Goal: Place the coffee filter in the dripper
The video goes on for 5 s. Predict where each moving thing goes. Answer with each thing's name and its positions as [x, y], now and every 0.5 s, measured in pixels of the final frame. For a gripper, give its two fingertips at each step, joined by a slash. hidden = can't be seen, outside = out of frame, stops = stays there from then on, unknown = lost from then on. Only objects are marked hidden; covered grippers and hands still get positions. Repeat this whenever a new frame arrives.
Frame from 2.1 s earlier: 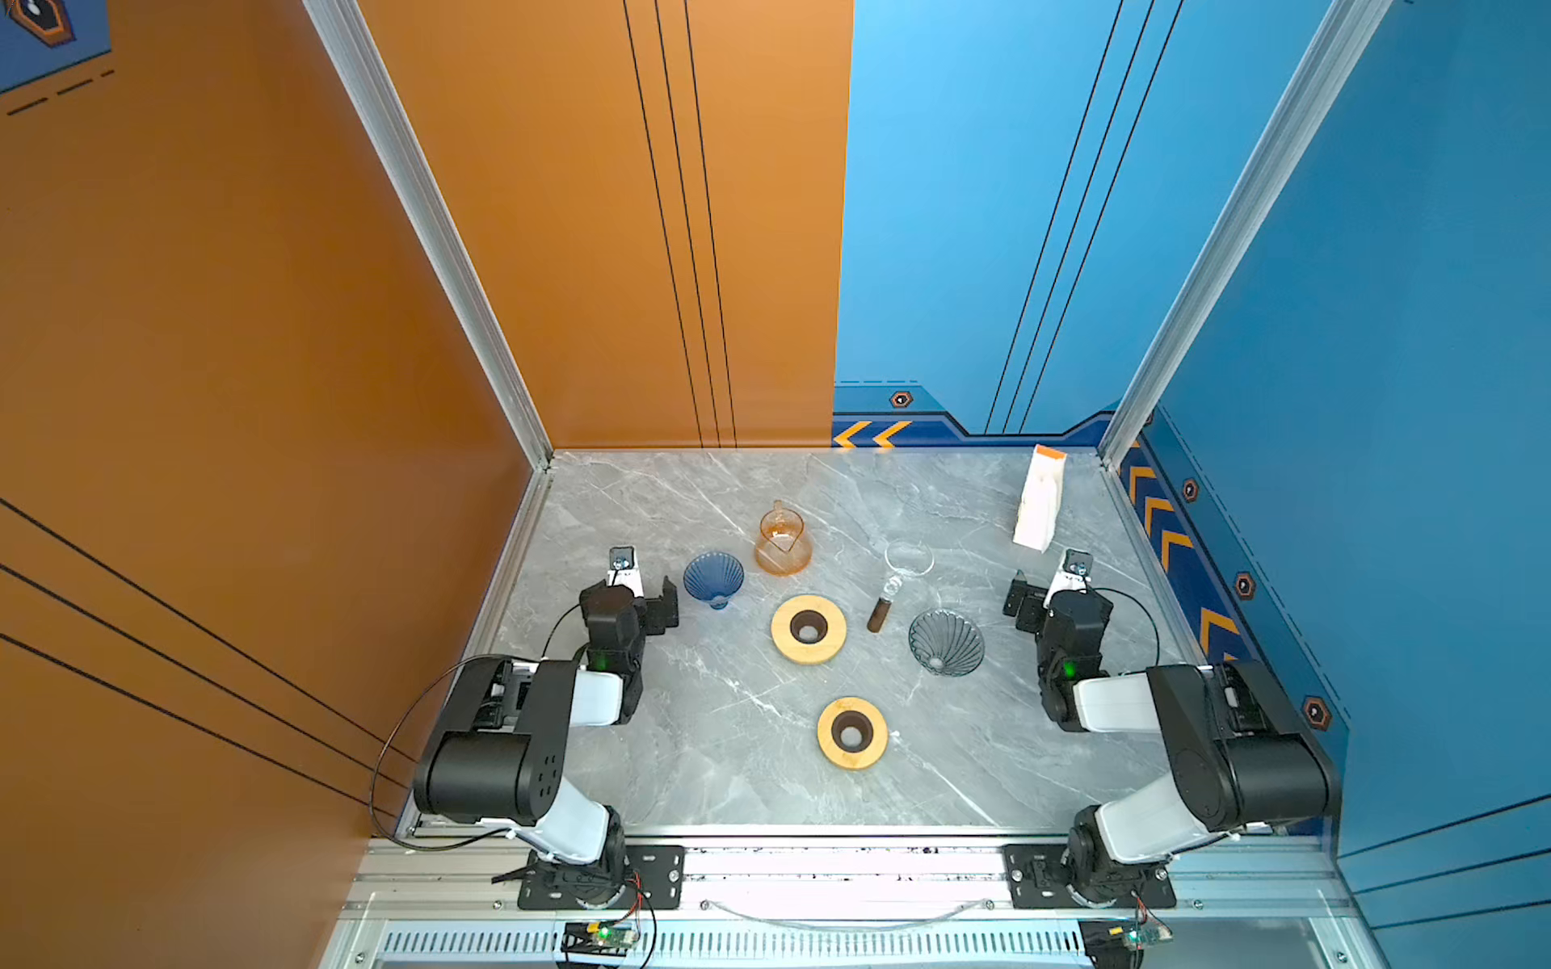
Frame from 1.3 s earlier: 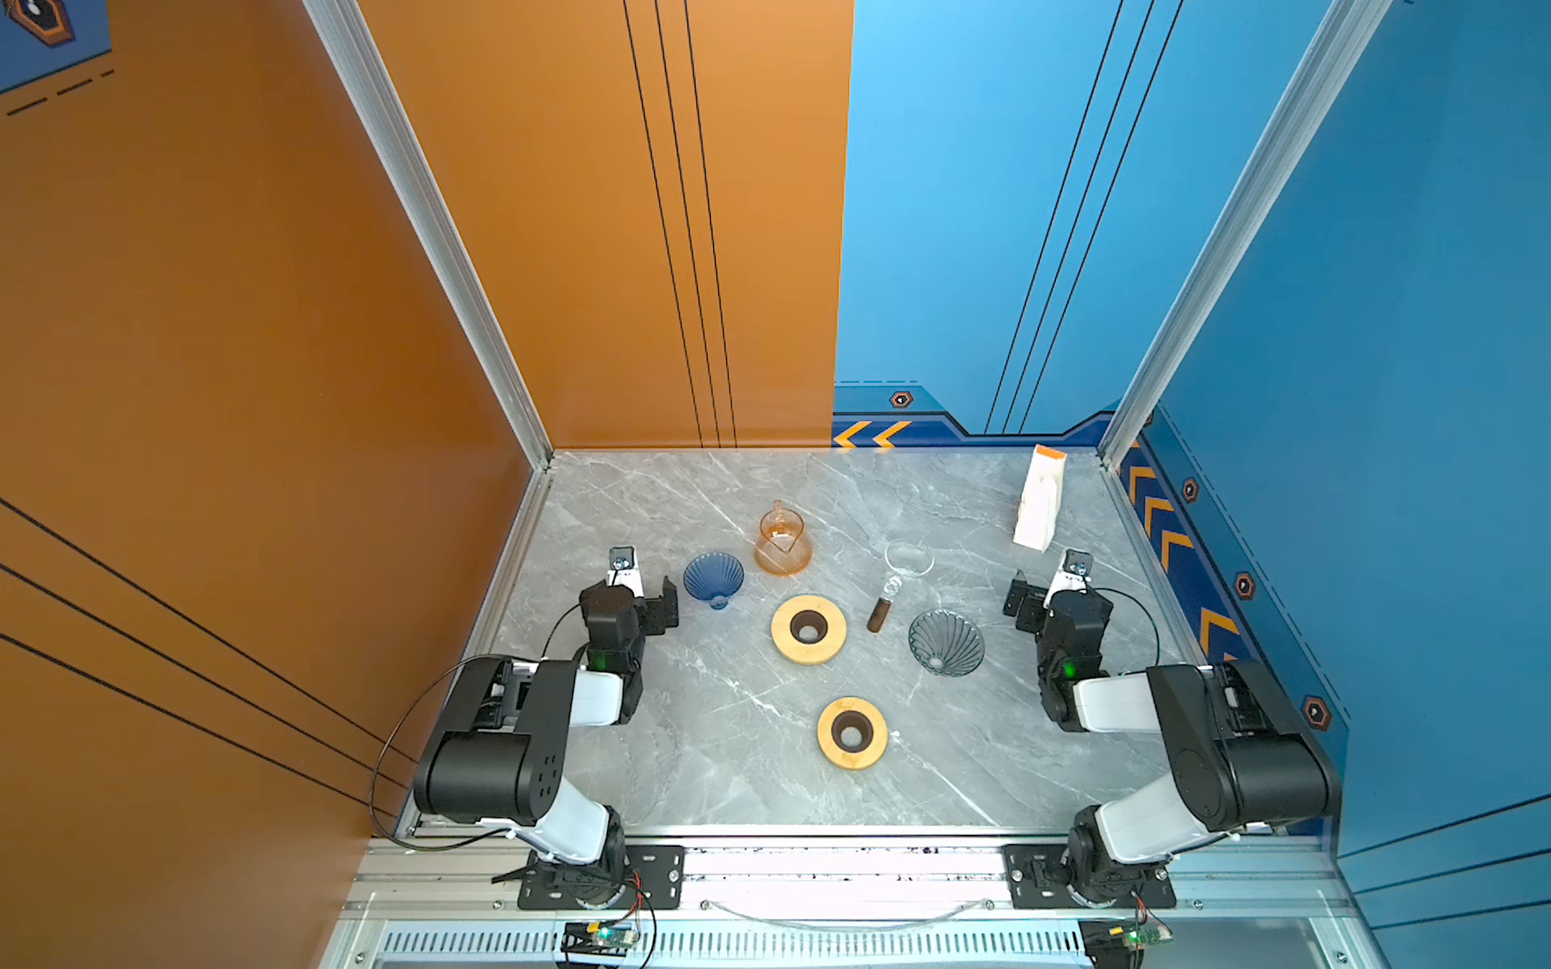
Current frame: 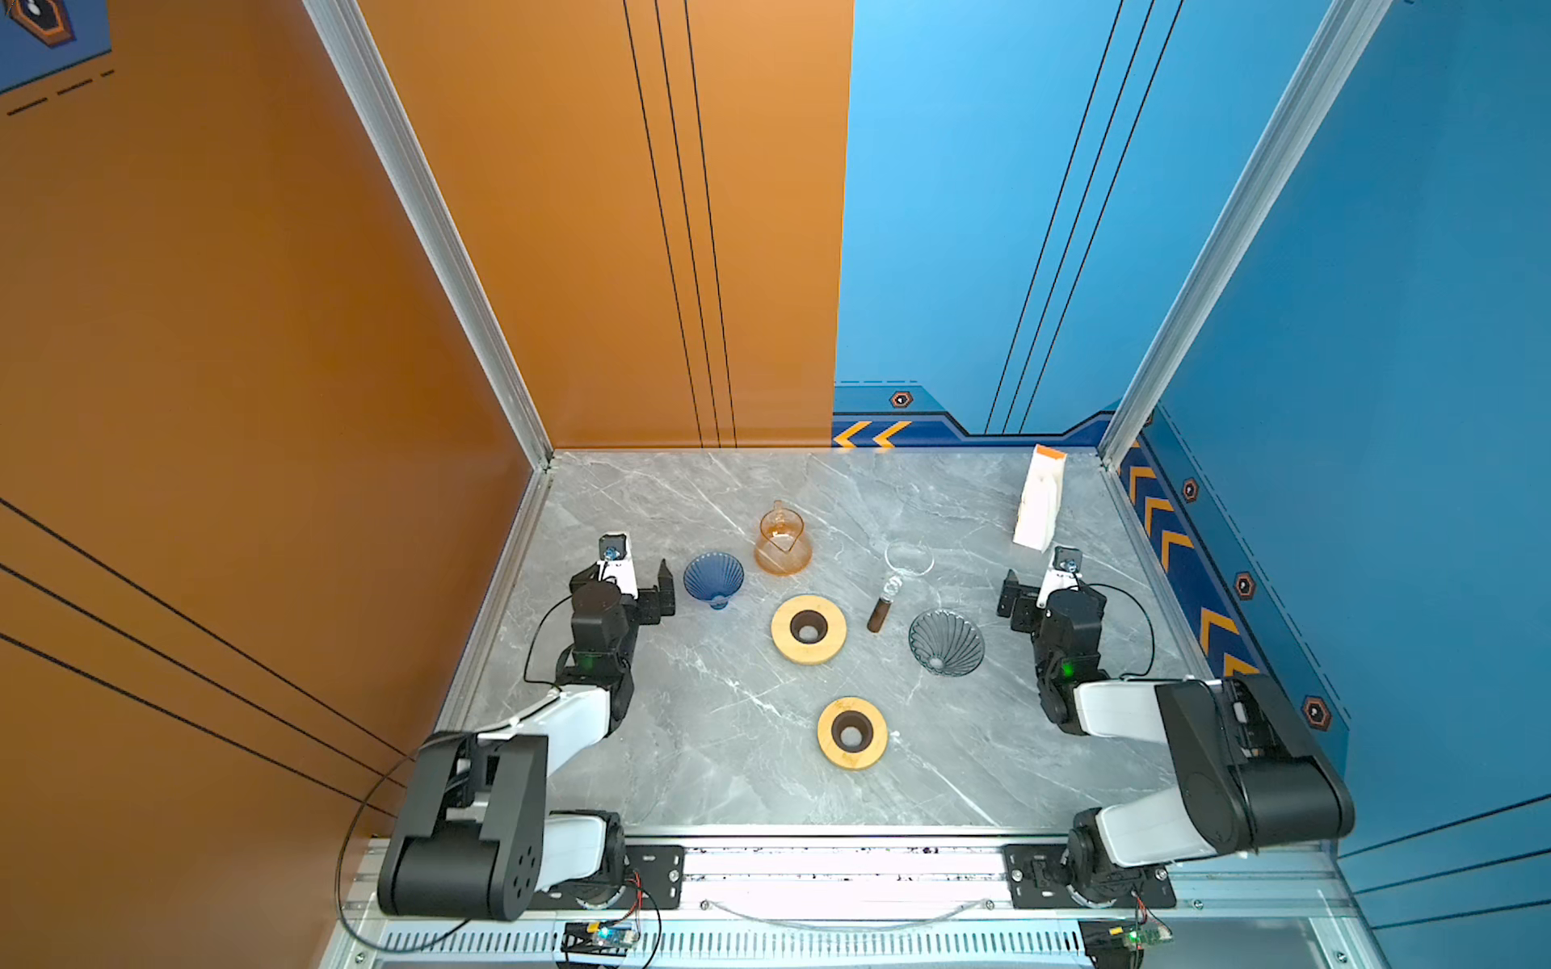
robot's left gripper: [602, 565]/[663, 564] [610, 529]/[675, 535] [666, 555]/[730, 568] [701, 621]/[761, 612] [743, 659]/[787, 636] [778, 676]/[808, 653] [789, 671]/[814, 649] [796, 660]/[818, 640] stops
robot's right gripper: [1014, 575]/[1076, 584] [1024, 524]/[1094, 530] [996, 529]/[1063, 523] [955, 564]/[1015, 550] [935, 591]/[991, 579] stops

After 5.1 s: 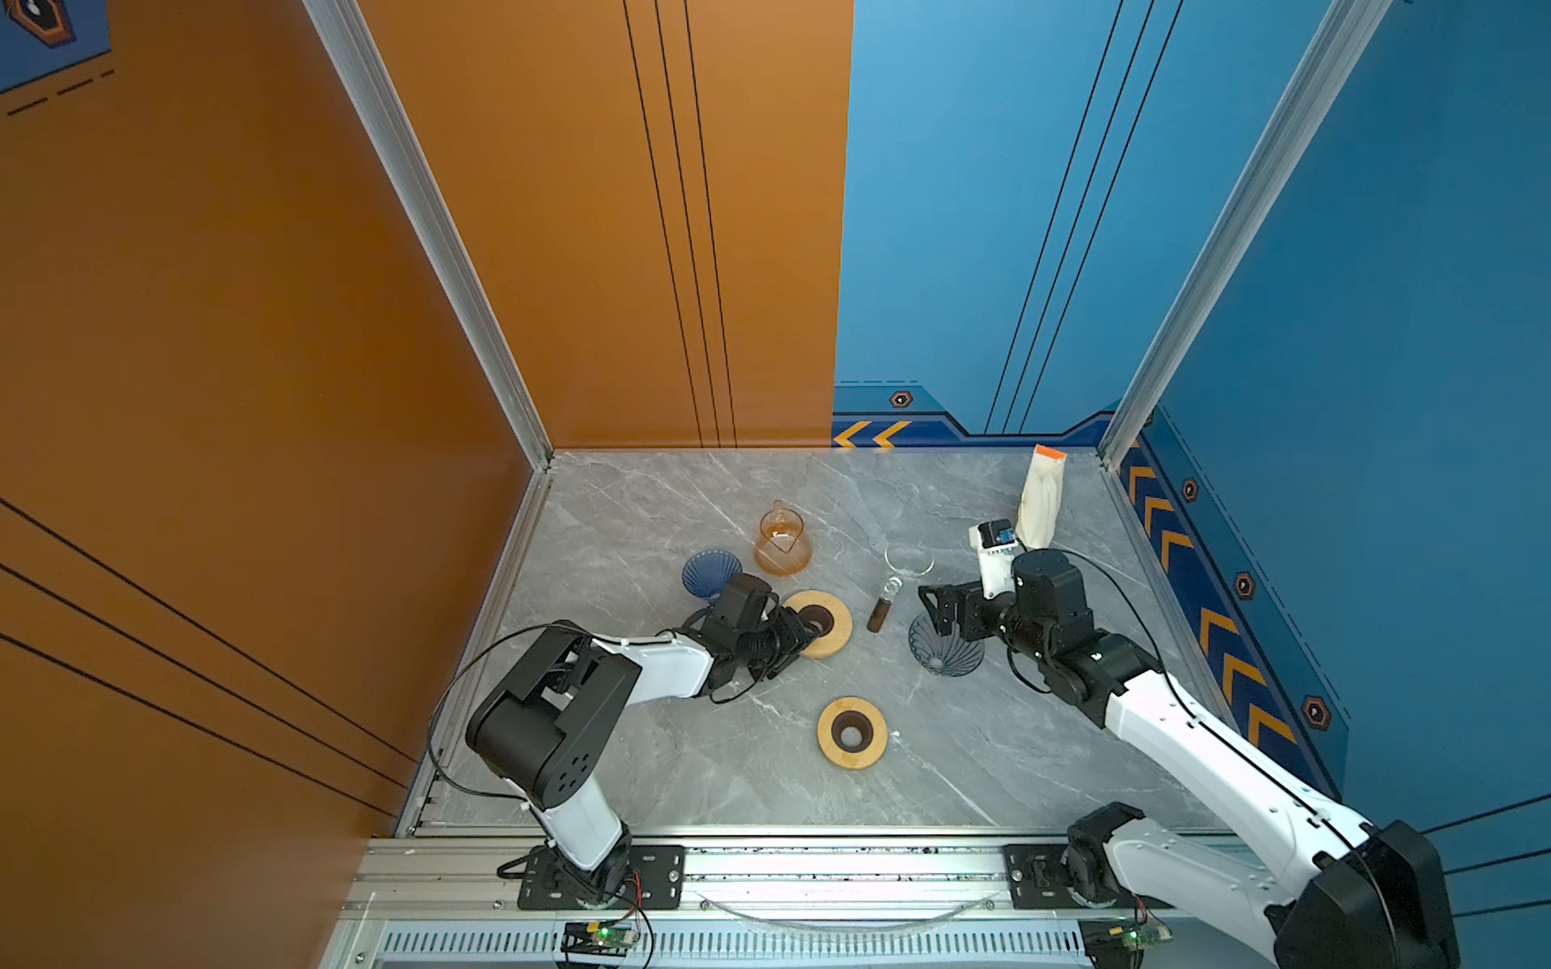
wooden ring: [814, 625] [817, 623] [819, 619] [824, 613] [820, 594] [806, 557] [794, 524] [789, 501] [785, 497] [781, 506] [779, 513]
robot's left gripper: [799, 651]/[818, 631] [803, 645]/[818, 631] [806, 641]/[818, 630] [818, 626]/[823, 622] [820, 620]/[826, 617] [815, 588]/[821, 586] [776, 534]/[782, 532] [769, 514]/[773, 511] [771, 513]/[775, 509] [766, 520]/[769, 516] [765, 524]/[770, 518]
robot's right gripper: [923, 591]/[979, 578] [922, 588]/[978, 576] [922, 588]/[978, 576] [921, 589]/[977, 576] [921, 585]/[978, 572] [915, 582]/[971, 567] [894, 576]/[949, 558] [879, 574]/[933, 553] stops

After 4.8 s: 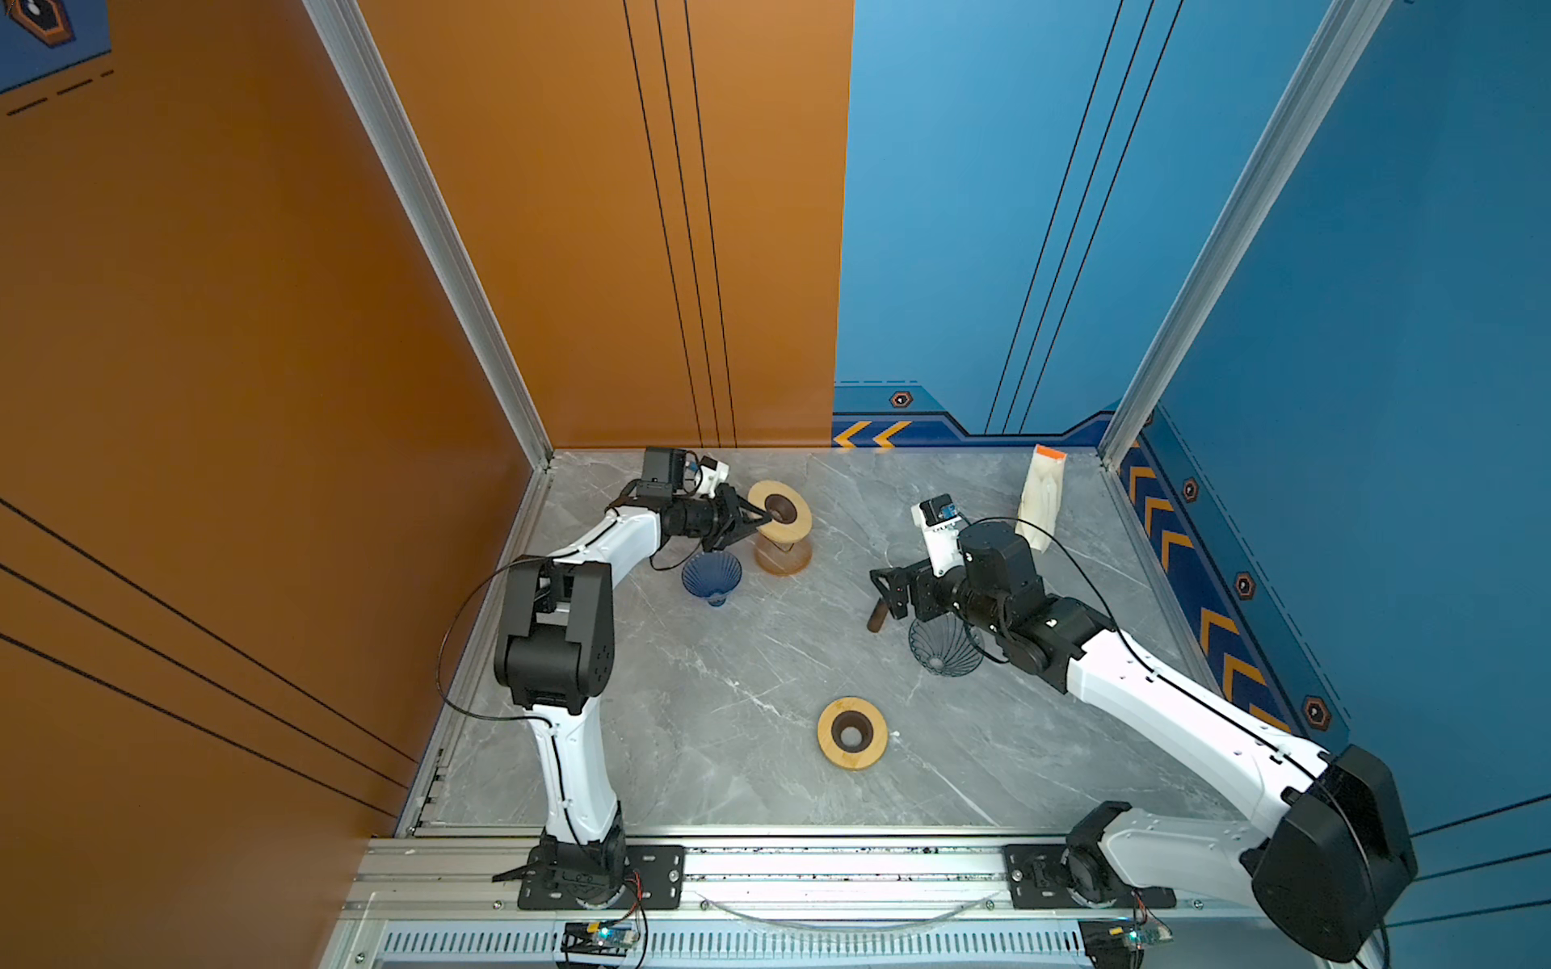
robot's left gripper: [765, 522]/[769, 517] [763, 528]/[770, 519] [753, 529]/[760, 519] [747, 529]/[754, 518] [735, 522]/[748, 505] [720, 499]/[743, 478] [691, 524]/[734, 500] [664, 574]/[715, 553] [655, 595]/[696, 578] [666, 589]/[695, 576] [674, 590]/[698, 580]
robot's right gripper: [875, 574]/[930, 552] [877, 573]/[932, 551] [878, 574]/[933, 551] [877, 575]/[932, 551] [877, 575]/[932, 551] [866, 559]/[921, 531] [840, 561]/[891, 527] [817, 587]/[866, 552] [813, 599]/[862, 566] stops

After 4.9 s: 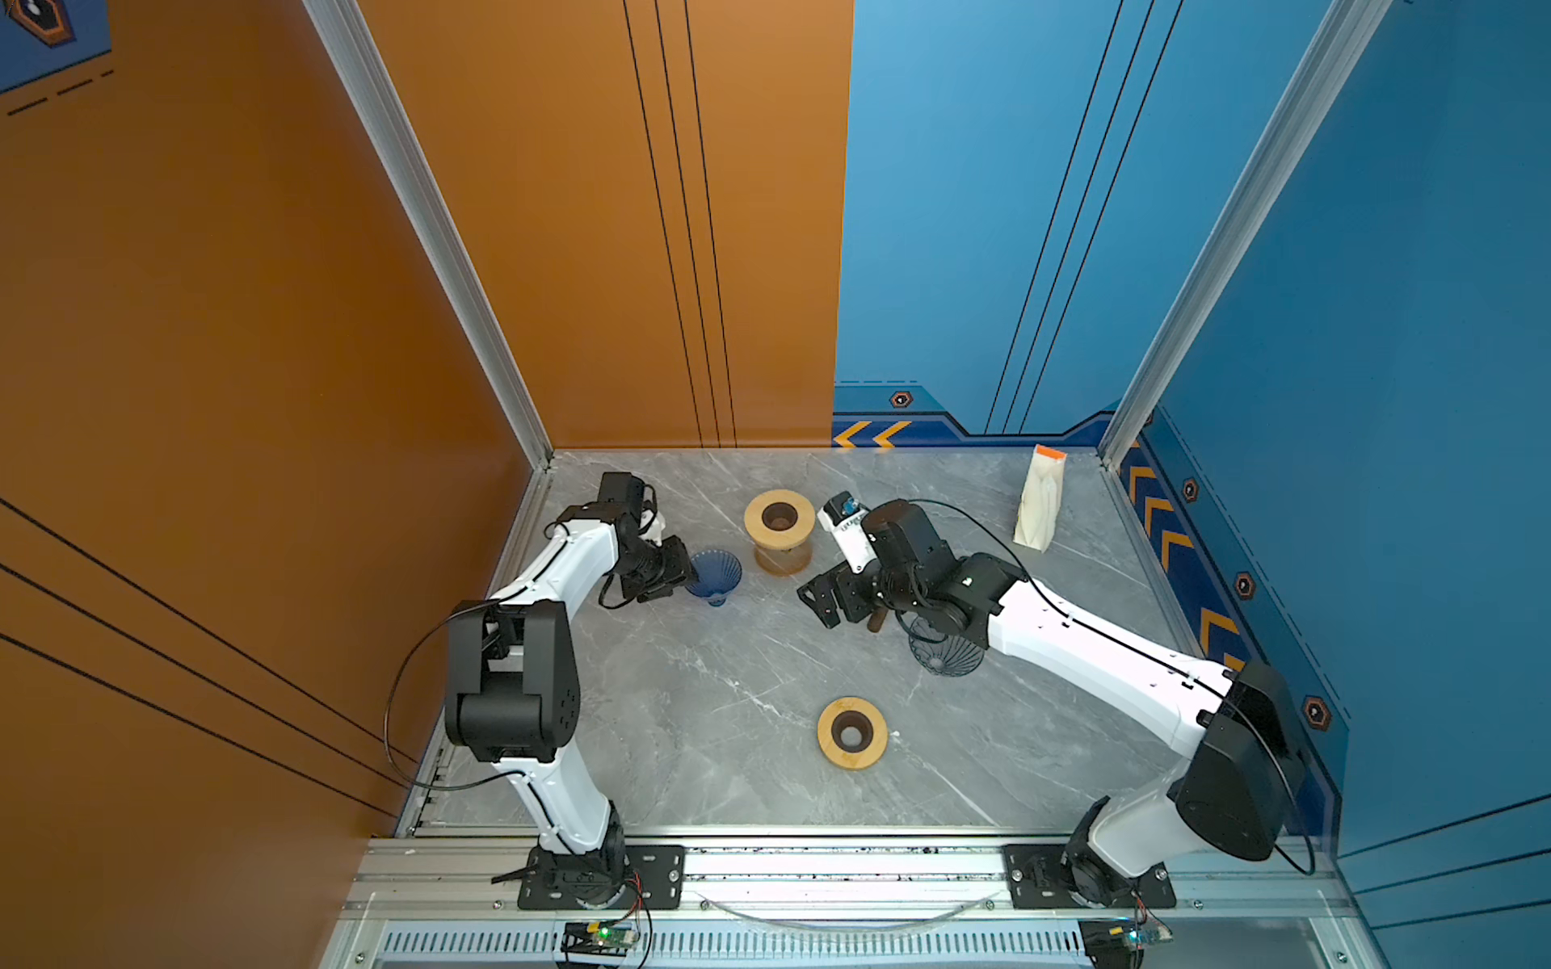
blue ribbed dripper: [710, 574] [711, 574] [712, 574] [717, 576] [721, 575] [729, 563] [744, 523] [760, 493] [772, 491] [777, 499] [773, 506]
robot's left gripper: [673, 590]/[698, 579] [688, 594]/[708, 585] [693, 592]/[706, 586] [696, 591]/[704, 588] [700, 588]/[702, 587] [707, 573]/[709, 572] [722, 531]/[724, 530] [740, 504]/[743, 503] [756, 500]/[758, 499] [758, 505]/[760, 504] [753, 514]/[755, 513]
robot's right gripper: [803, 592]/[854, 560] [804, 592]/[854, 560] [807, 594]/[857, 561] [810, 596]/[859, 563] [816, 597]/[867, 563] [826, 592]/[879, 558] [844, 590]/[899, 557] [852, 580]/[908, 551] [868, 560]/[925, 538] stops

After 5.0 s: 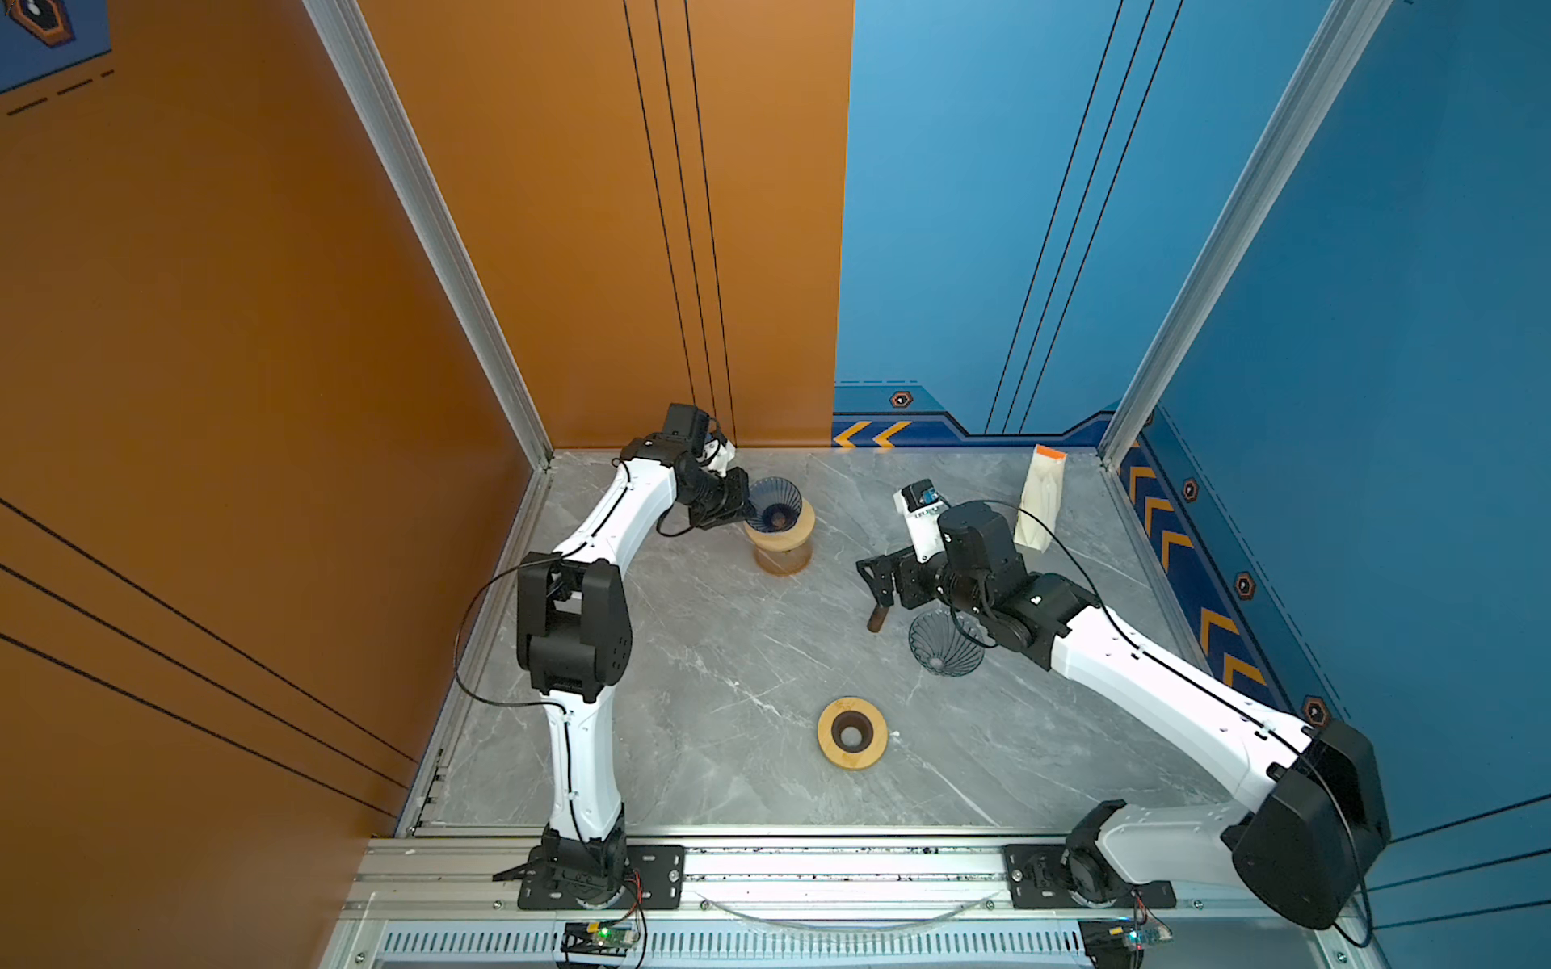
wooden ring: [778, 521] [774, 534] [768, 562] [763, 587] stops
blue ribbed dripper: [773, 506] [769, 520] [763, 545] [759, 568] stops
orange glass carafe: [780, 543] [777, 554] [771, 579] [766, 602] stops
robot's left gripper: [753, 514]/[755, 513] [747, 529]/[749, 528] [744, 552]/[746, 551] [737, 575]/[739, 574] [737, 583]/[740, 582] [731, 576]/[745, 573] [727, 570]/[745, 567] [729, 559]/[740, 557] stops
robot's right gripper: [862, 565]/[917, 543] [862, 565]/[917, 543] [861, 575]/[916, 553] [853, 579]/[905, 555] [841, 593]/[893, 567] [825, 577]/[876, 555] [809, 562]/[846, 551] [787, 572]/[820, 562] [774, 567]/[806, 560] [774, 553]/[805, 549] [773, 547]/[803, 544]

